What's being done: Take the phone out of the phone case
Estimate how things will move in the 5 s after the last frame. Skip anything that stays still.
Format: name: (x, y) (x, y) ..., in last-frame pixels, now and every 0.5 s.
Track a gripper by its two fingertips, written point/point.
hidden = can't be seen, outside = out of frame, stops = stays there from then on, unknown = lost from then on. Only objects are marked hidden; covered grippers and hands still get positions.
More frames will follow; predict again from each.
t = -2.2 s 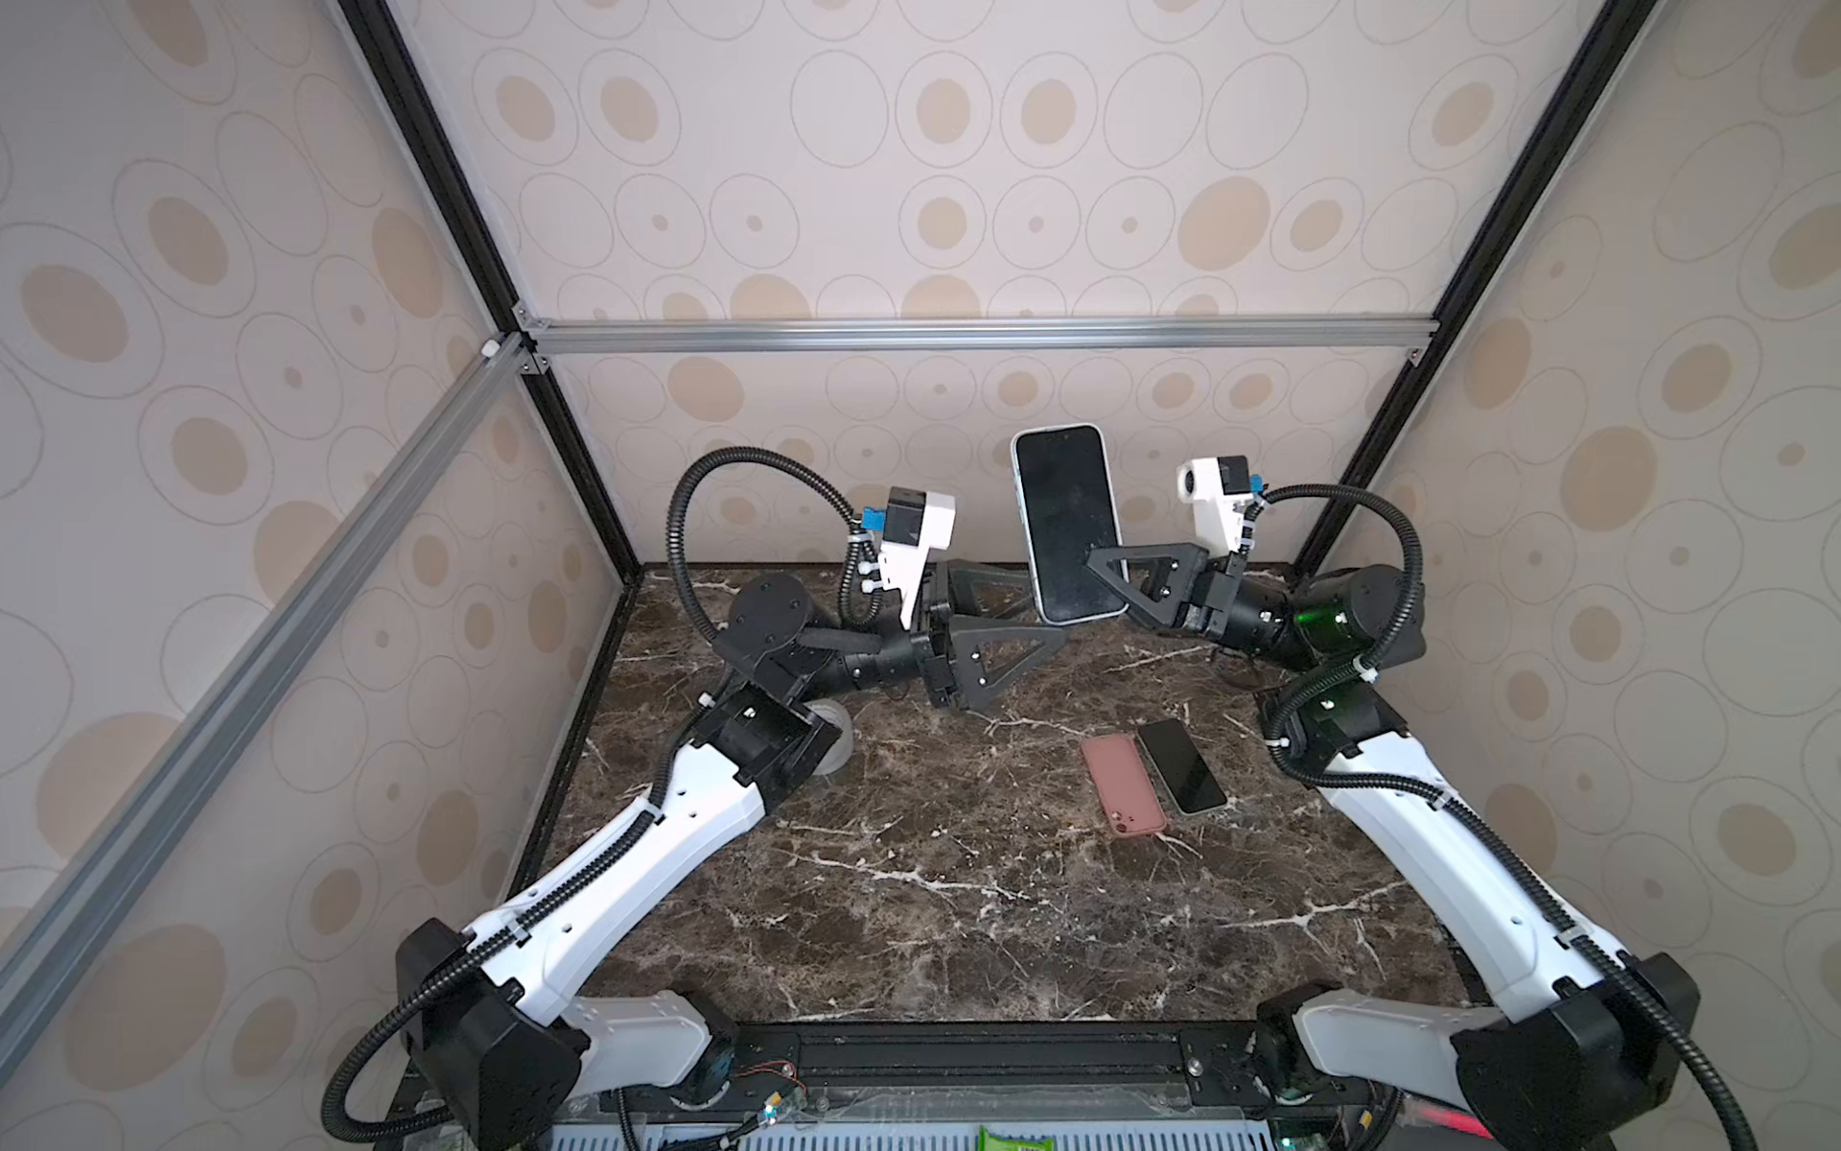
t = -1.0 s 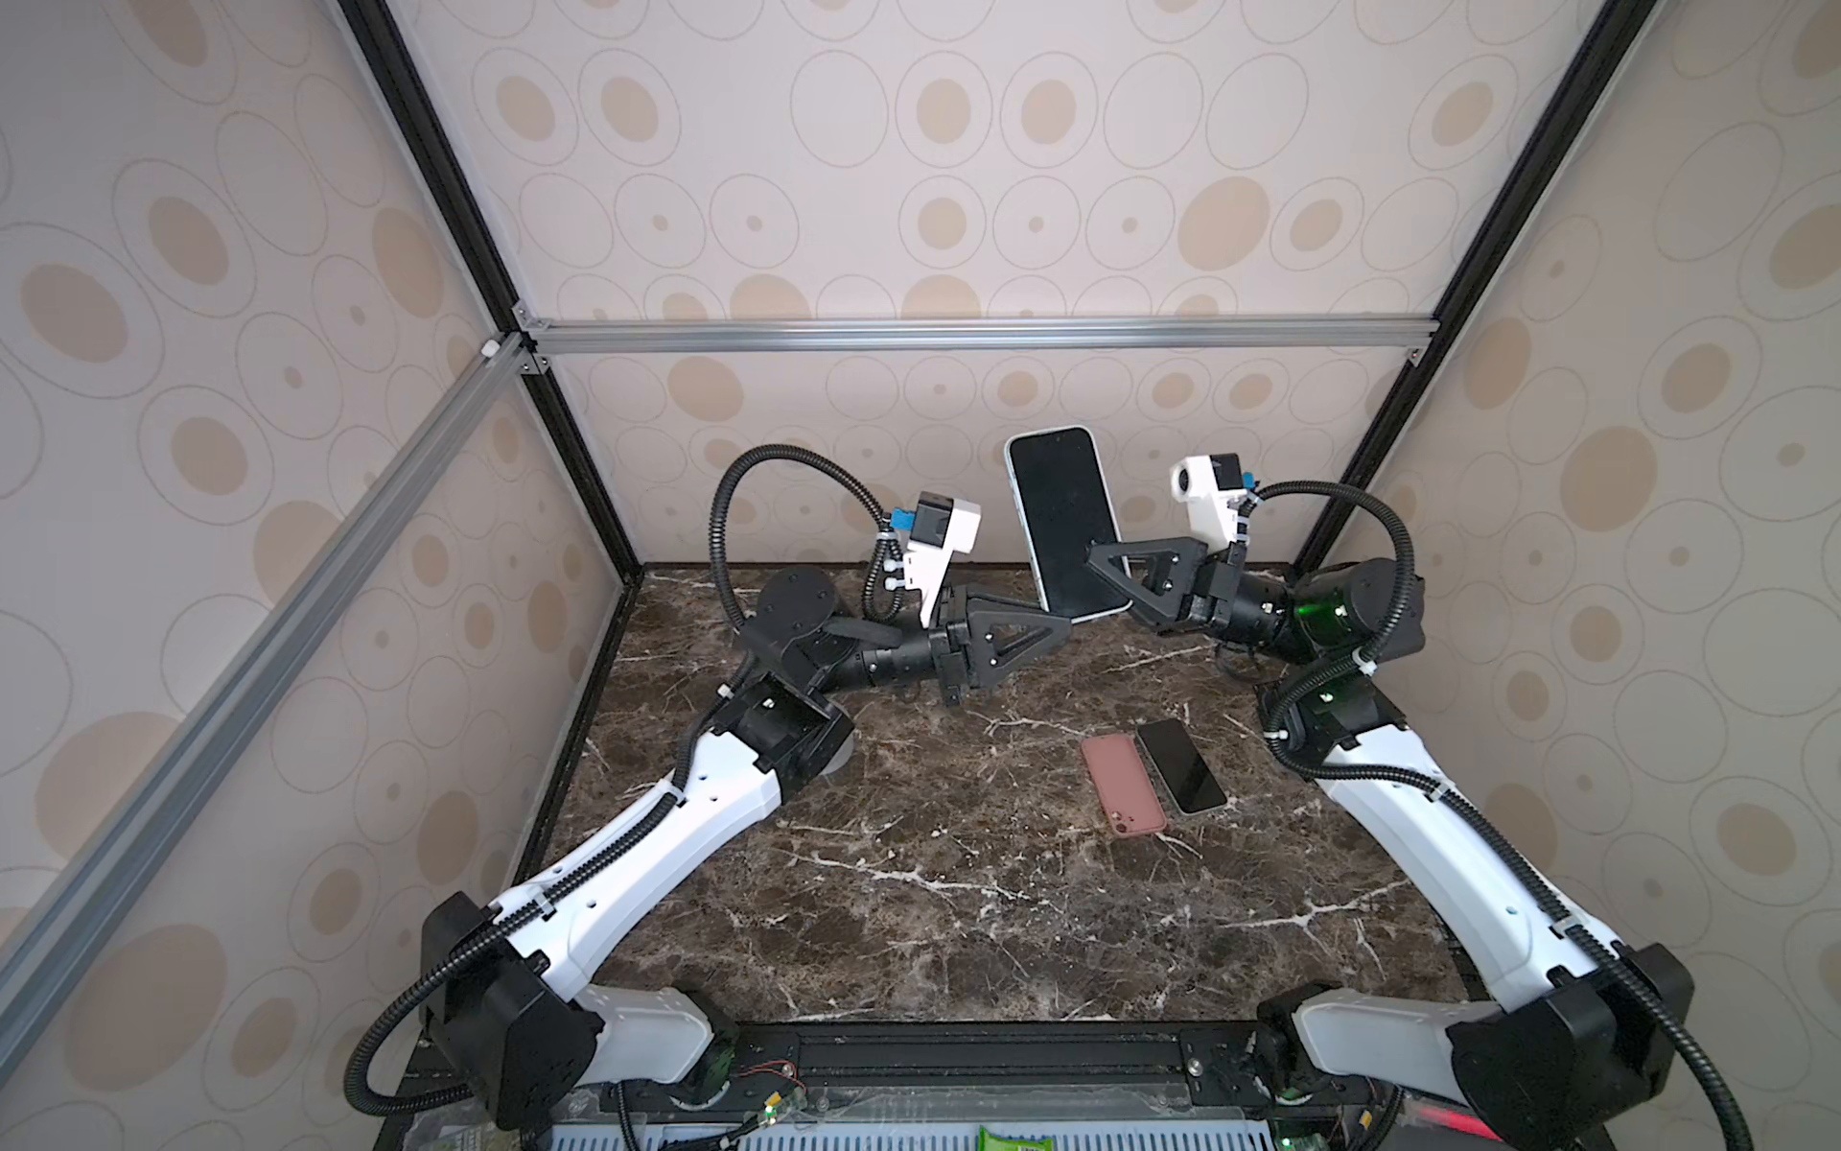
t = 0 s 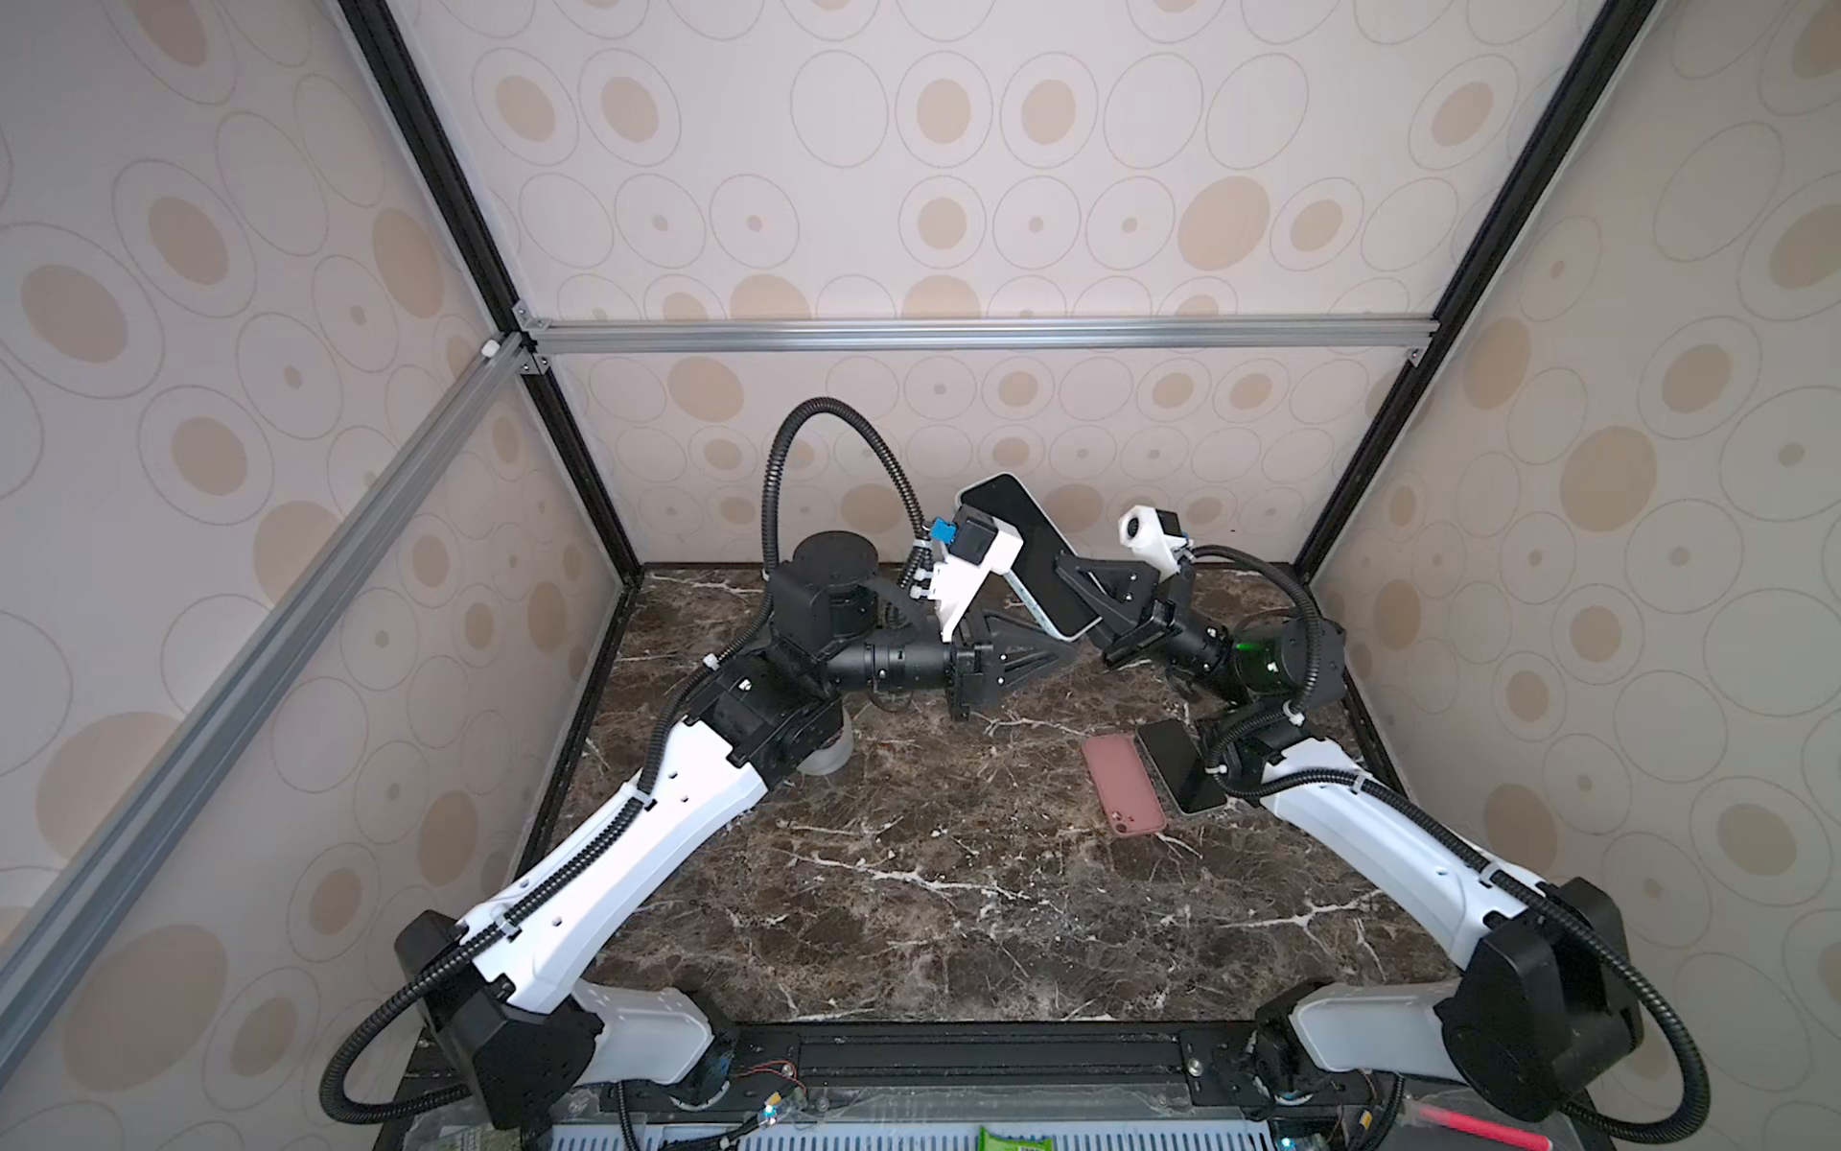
black-screened smartphone: (1036, 558) (1039, 552) (1060, 538) (1076, 530) (1083, 532) (1082, 538) (1082, 543) (1082, 550) (1080, 558) stops
light blue phone case: (1036, 558) (1039, 552) (1060, 538) (1076, 530) (1083, 532) (1082, 538) (1082, 543) (1082, 550) (1080, 558) stops
left gripper: (1079, 650)/(1064, 636) (1076, 650)/(1062, 633) (1090, 643)/(1064, 604) (1099, 621)/(1068, 581) (1104, 619)/(1072, 584) (1110, 624)/(1079, 590) (1110, 631)/(1084, 605) (1111, 641)/(1090, 622) (1112, 652)/(1093, 634) stops
right gripper: (1056, 564)/(1067, 561) (1056, 561)/(1067, 558) (1080, 552)/(1091, 546) (1096, 550)/(1108, 544) (1103, 552)/(1115, 546) (1102, 555)/(1113, 550) (1099, 561)/(1110, 555) (1099, 565)/(1110, 559) (1097, 570)/(1109, 564) stops

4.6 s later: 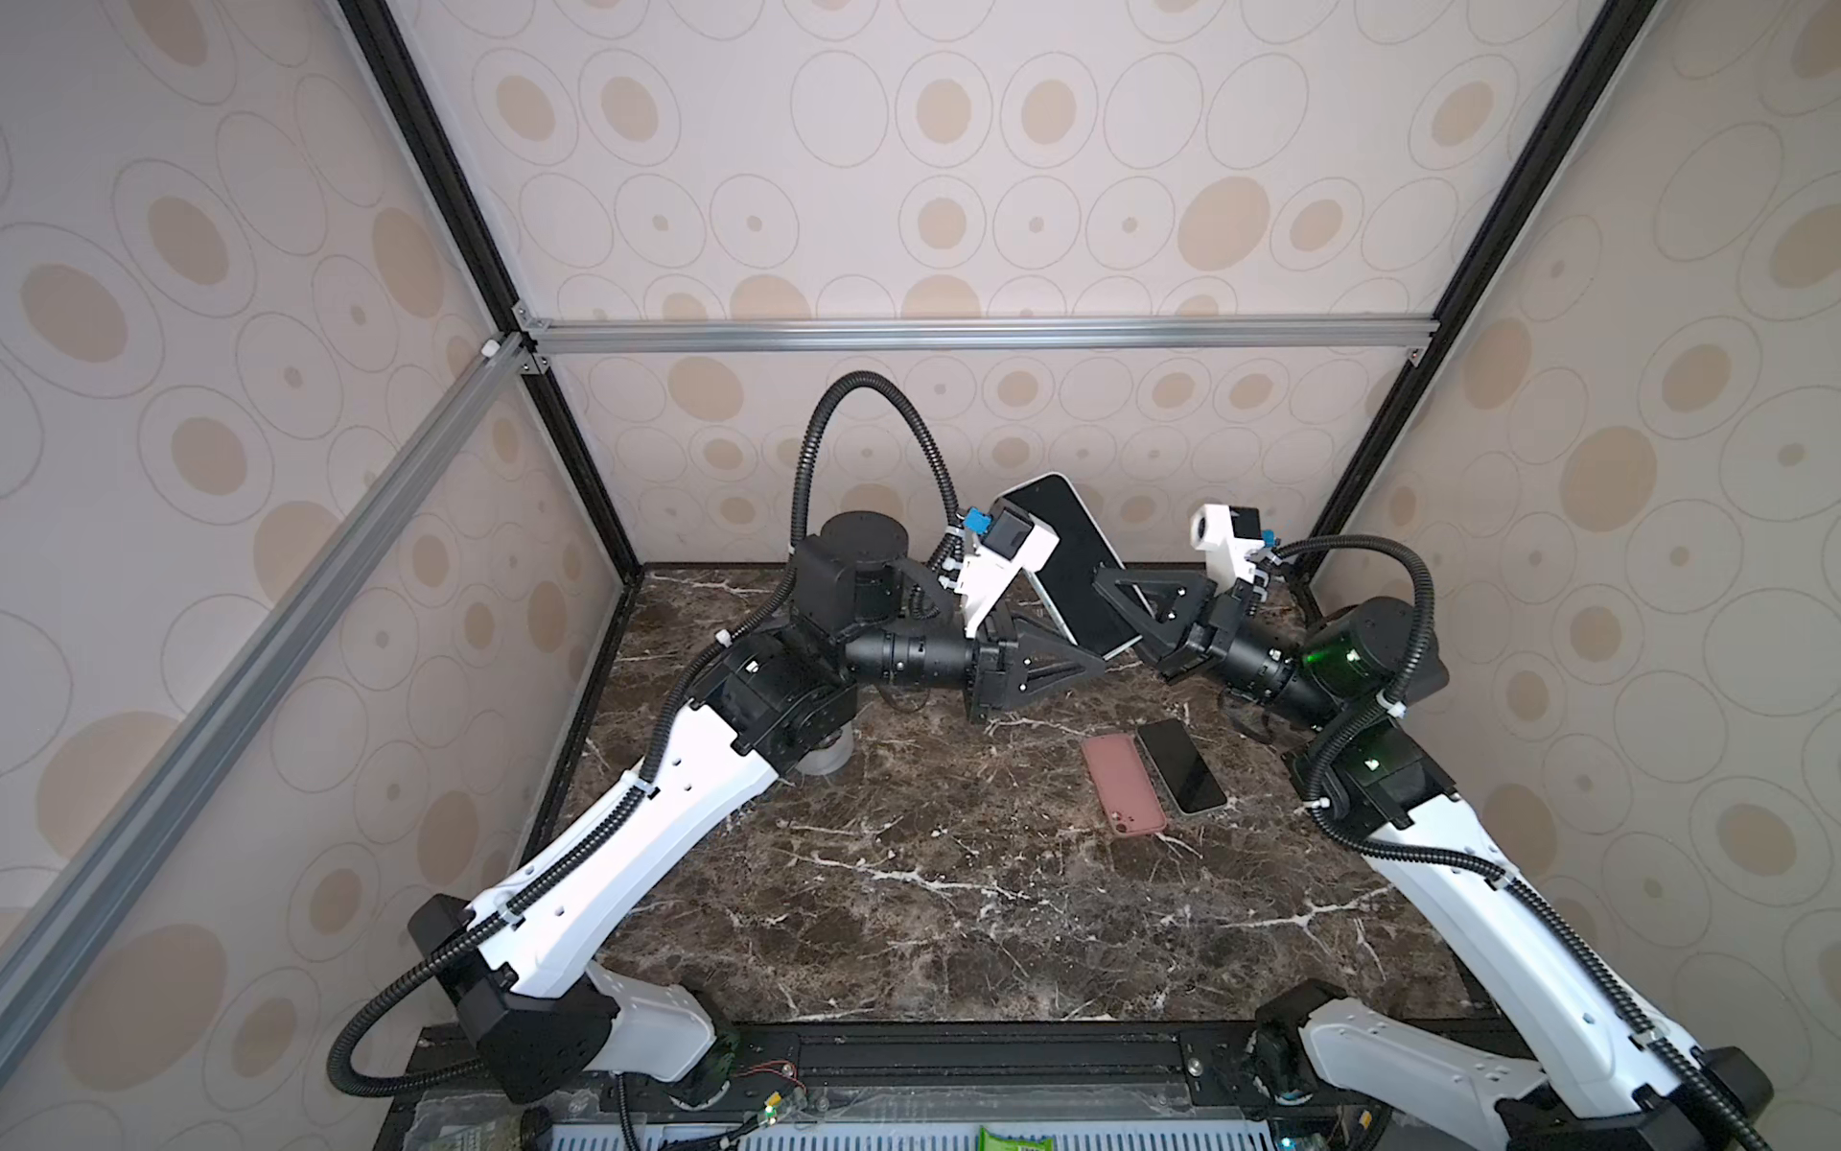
black-screened smartphone: (1076, 567) (1076, 567) (1076, 567) (1083, 557) (1092, 542) (1101, 528) (1120, 509) (1115, 535) (1107, 565) (1108, 550) (1102, 542)
light blue phone case: (1076, 567) (1075, 568) (1073, 569) (1081, 560) (1089, 545) (1098, 530) (1117, 509) (1113, 535) (1107, 565) (1108, 550) (1102, 542)
left gripper: (1108, 665)/(1093, 647) (1109, 663)/(1094, 646) (1110, 662)/(1096, 645) (1114, 643)/(1103, 629) (1115, 624)/(1103, 614) (1114, 609)/(1102, 600) (1113, 591)/(1100, 577) (1070, 570)/(1042, 533) (1044, 562)/(1003, 509) (1063, 588)/(1045, 549) (1060, 582)/(1048, 562)
right gripper: (1093, 578)/(1105, 573) (1093, 580)/(1103, 574) (1093, 581)/(1102, 575) (1103, 572)/(1106, 574) (1112, 558)/(1109, 565) (1119, 546)/(1113, 555) (1135, 533)/(1126, 542) (1131, 562)/(1131, 566) (1121, 593)/(1133, 590) (1123, 579)/(1135, 575) (1119, 573)/(1130, 568)

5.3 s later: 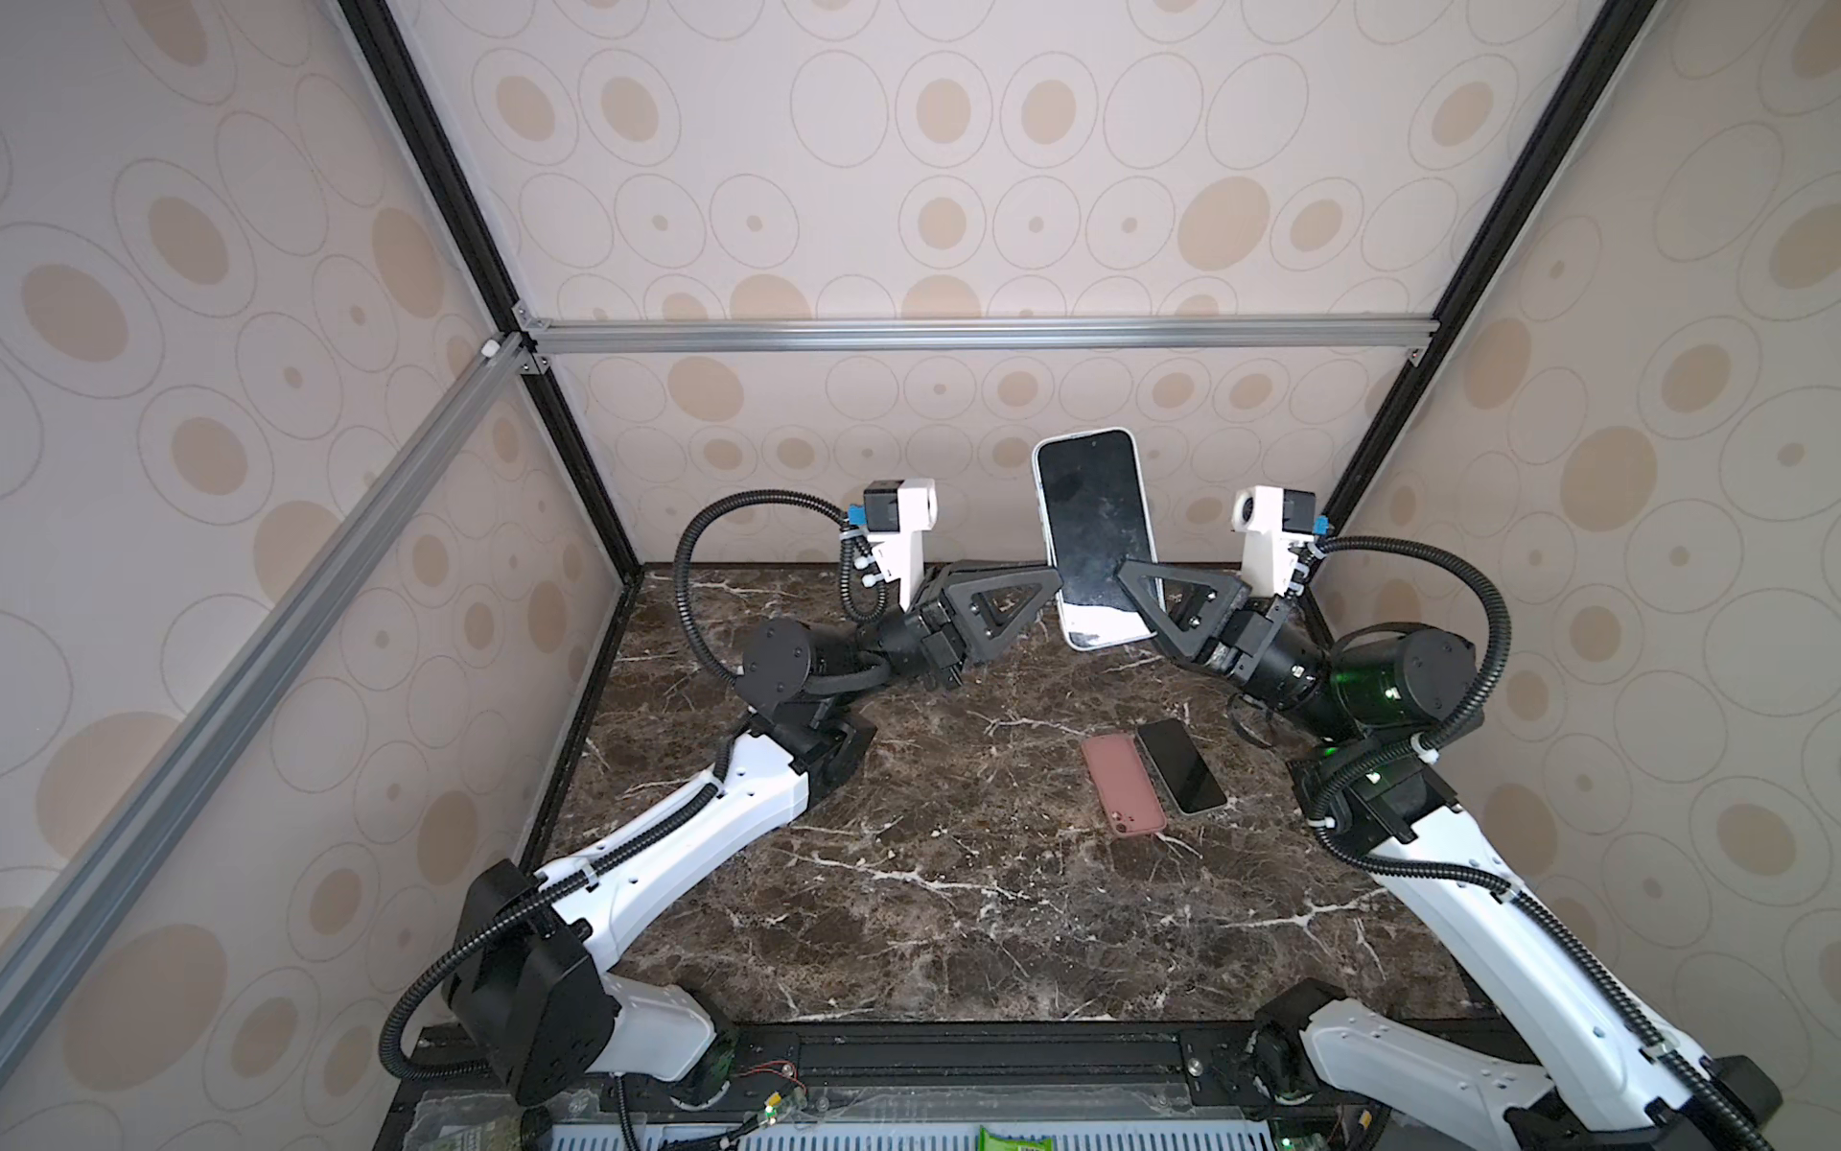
black-screened smartphone: (1099, 538) (1083, 525) (1068, 512) (1055, 504) (1042, 507) (1021, 517) (1032, 547) (1052, 595) (1051, 608) (1046, 615) (1049, 631)
light blue phone case: (1099, 538) (1083, 525) (1068, 512) (1055, 504) (1042, 507) (1021, 517) (1032, 547) (1052, 595) (1051, 608) (1046, 615) (1049, 631)
left gripper: (1059, 578)/(1050, 570) (1048, 567)/(1038, 558) (1036, 556)/(1026, 545) (1028, 550)/(1016, 539) (1016, 552)/(1005, 543) (995, 557)/(986, 549) (996, 562)/(980, 546) (991, 566)/(967, 540) (967, 565)/(948, 539) (958, 566)/(943, 538) (960, 550)/(942, 525)
right gripper: (1116, 570)/(1128, 564) (1105, 553)/(1114, 547) (1094, 537)/(1101, 531) (1084, 527)/(1091, 521) (1070, 529)/(1079, 523) (1047, 534)/(1058, 529) (1057, 564)/(1068, 559) (1076, 613)/(1087, 609) (1076, 627)/(1087, 622) (1072, 633)/(1083, 627) (1075, 648)/(1087, 641)

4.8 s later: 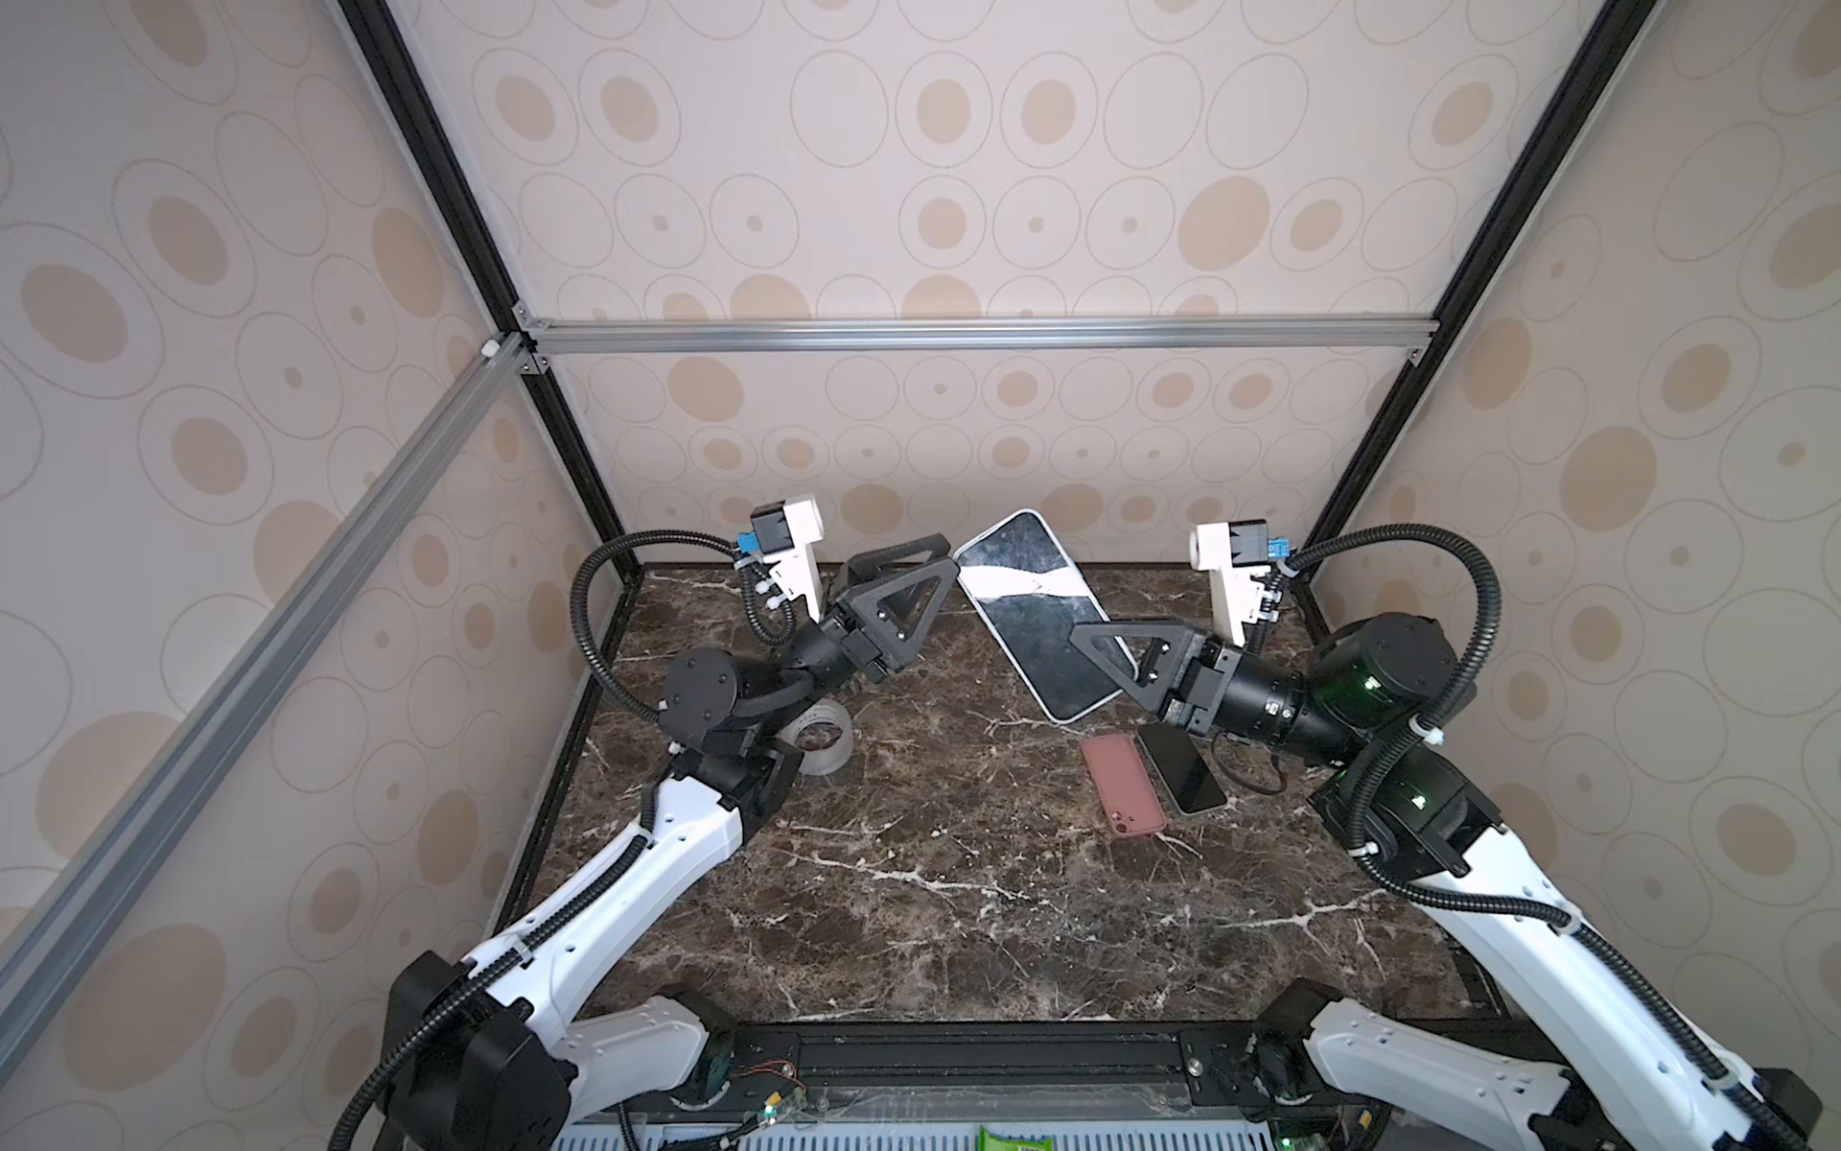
black-screened smartphone: (1041, 616) (1060, 653) (1057, 688) (1050, 707) (1053, 711) (1058, 712) (1063, 713) (1064, 721) (1066, 709) (1067, 719) (1071, 729)
light blue phone case: (1041, 616) (1060, 653) (1057, 688) (1050, 706) (1053, 707) (1058, 706) (1063, 705) (1060, 715) (1061, 701) (1068, 708) (1072, 721)
left gripper: (958, 564)/(946, 541) (964, 529)/(936, 500) (984, 575)/(954, 535) (997, 633)/(983, 599) (1001, 656)/(996, 632) (1006, 676)/(1001, 655) (1012, 695)/(1006, 677) (1015, 701)/(1009, 690) (1029, 668)/(1024, 660) (1027, 662)/(1019, 645) (1009, 678)/(1001, 663)
right gripper: (1067, 633)/(1079, 627) (1088, 670)/(1099, 662) (1082, 700)/(1095, 688) (1071, 711)/(1086, 698) stops

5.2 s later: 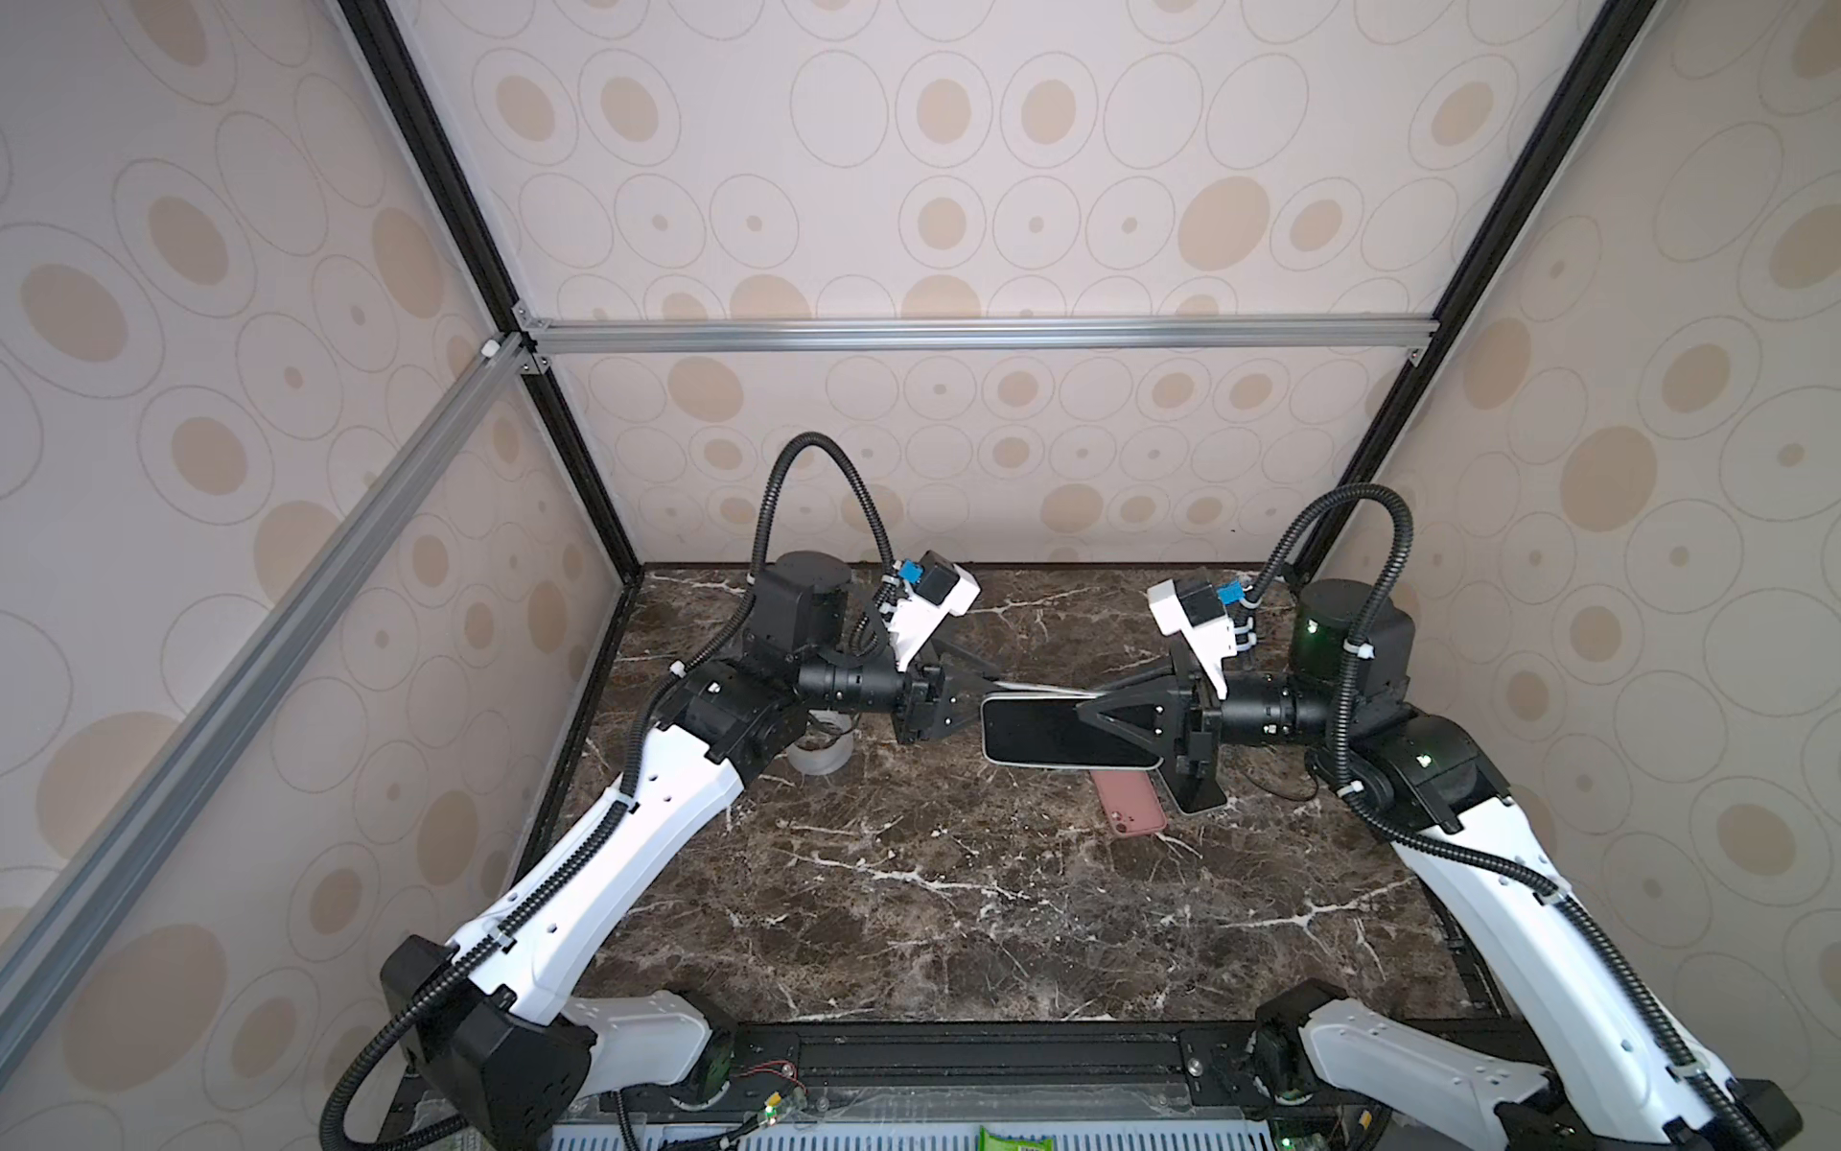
black-screened smartphone: (1073, 731) (1067, 737) (1062, 716) (1059, 702) (1058, 730) (1057, 770) (1056, 809) (1043, 804) (1030, 800) (1018, 777) (1004, 754)
light blue phone case: (1073, 725) (1067, 734) (1062, 716) (1059, 702) (1058, 730) (1057, 770) (1056, 809) (1043, 804) (1030, 800) (1018, 777) (1004, 754)
left gripper: (1001, 685)/(992, 673) (1004, 696)/(995, 688) (987, 696)/(992, 665) (982, 689)/(985, 660) (980, 714)/(981, 684) (979, 747)/(976, 714) (978, 780)/(972, 745) (977, 784)/(972, 754) (975, 788)/(972, 763) (969, 774)/(967, 754) (958, 760)/(952, 737)
right gripper: (1076, 711)/(1090, 705) (1067, 708)/(1082, 702) (1073, 685)/(1085, 685) (1071, 673)/(1082, 673) (1070, 684)/(1083, 683) (1070, 700)/(1085, 698) (1070, 716)/(1087, 714) (1079, 752)/(1084, 735) (1087, 788)/(1082, 757) (1027, 809)/(1033, 768) (995, 783)/(1004, 751)

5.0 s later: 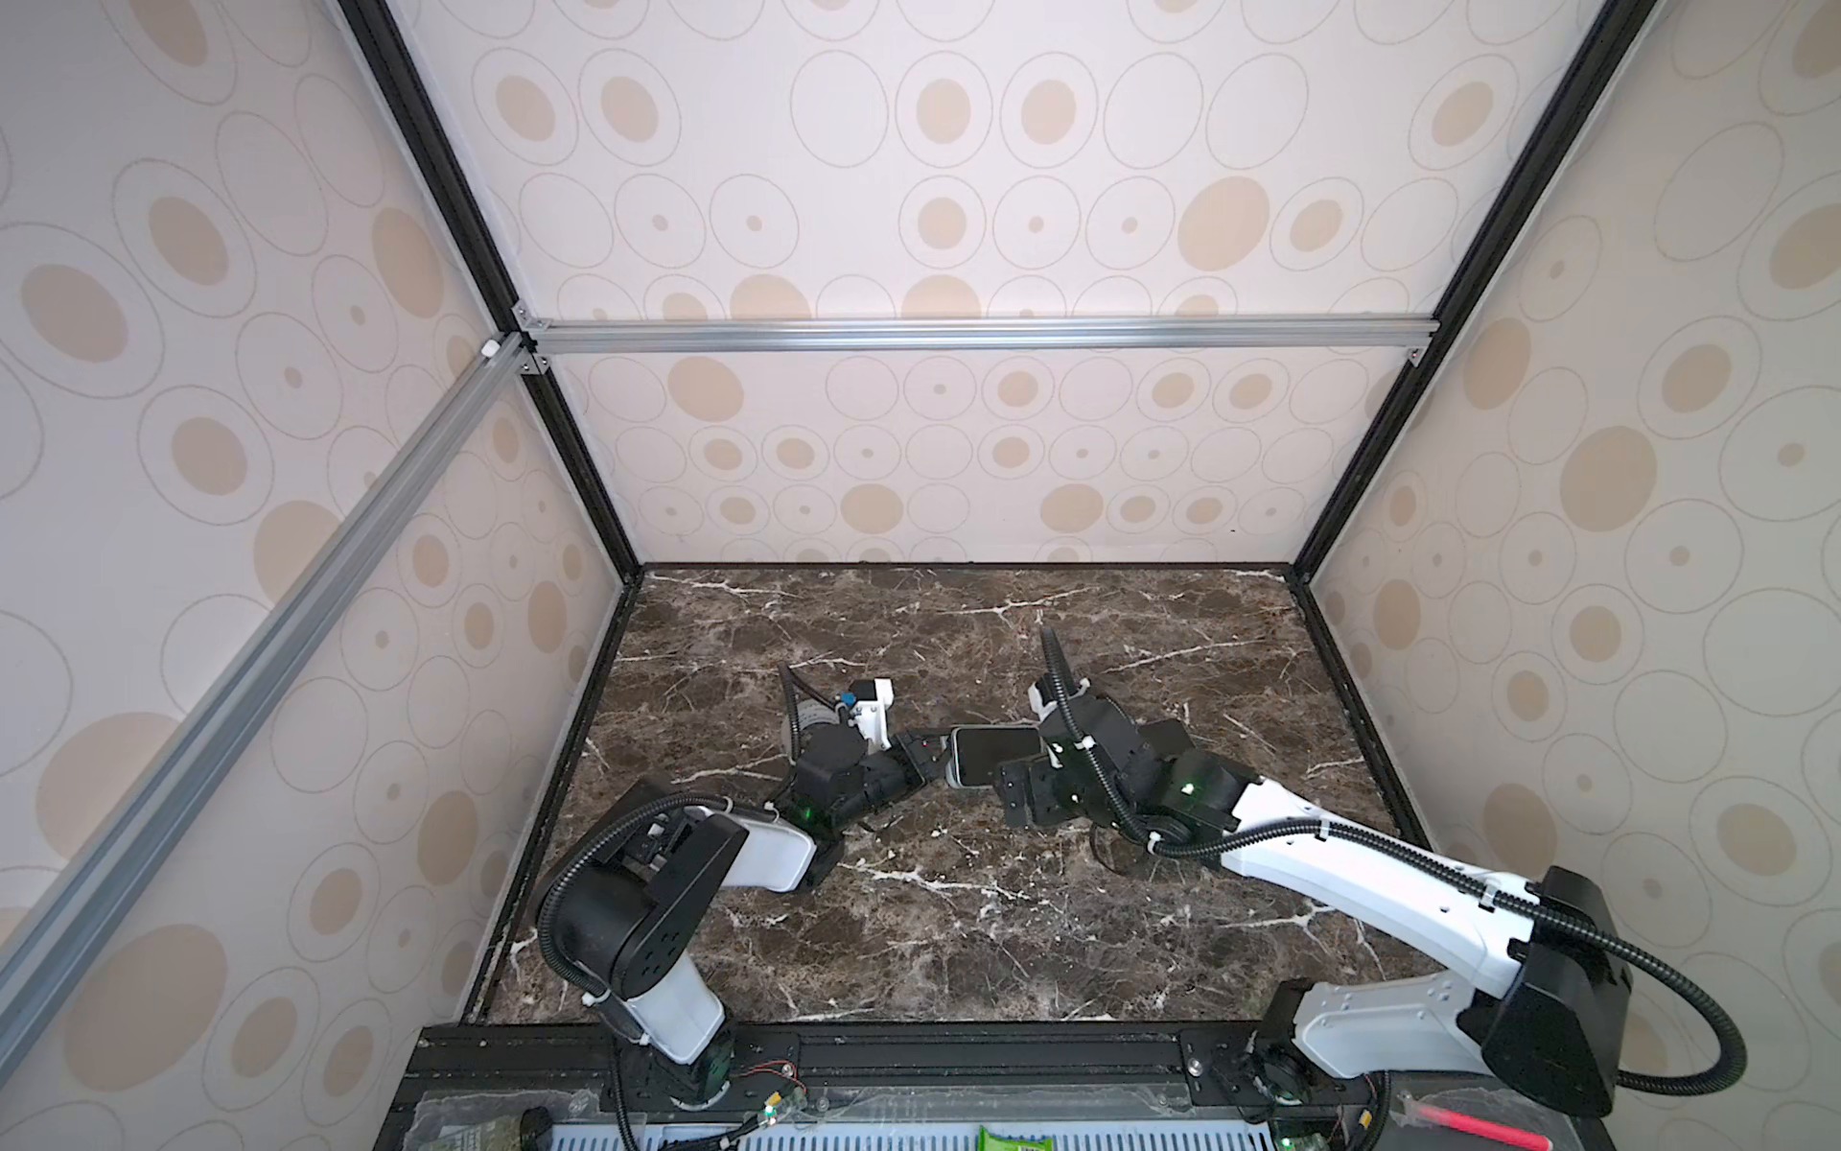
black-screened smartphone: (1004, 754) (998, 757) hidden hidden hidden hidden hidden (1052, 758) (1047, 777) stops
light blue phone case: (1004, 754) (998, 757) hidden hidden hidden (984, 763) (972, 742) (932, 716) (903, 701) (903, 723) (903, 734)
left gripper: (958, 760)/(952, 737) (955, 760)/(949, 737) (955, 763)/(946, 740) (952, 763)/(944, 740) (949, 763)/(941, 740) (949, 763)/(941, 740) (939, 735)/(937, 718) (894, 713)/(891, 696) (866, 701)/(860, 683) (868, 721)/(860, 704) (869, 728)/(860, 714)
right gripper: (995, 783)/(1004, 751) (955, 777)/(961, 745) (952, 777)/(955, 745) (946, 774)/(946, 742) (941, 768)/(944, 740) (941, 760)/(946, 737) (1016, 768)/(1016, 737) (1060, 780)/(1062, 756) (1041, 794)/(1050, 777) (1039, 799)/(1057, 786) (1036, 809)/(1064, 794)

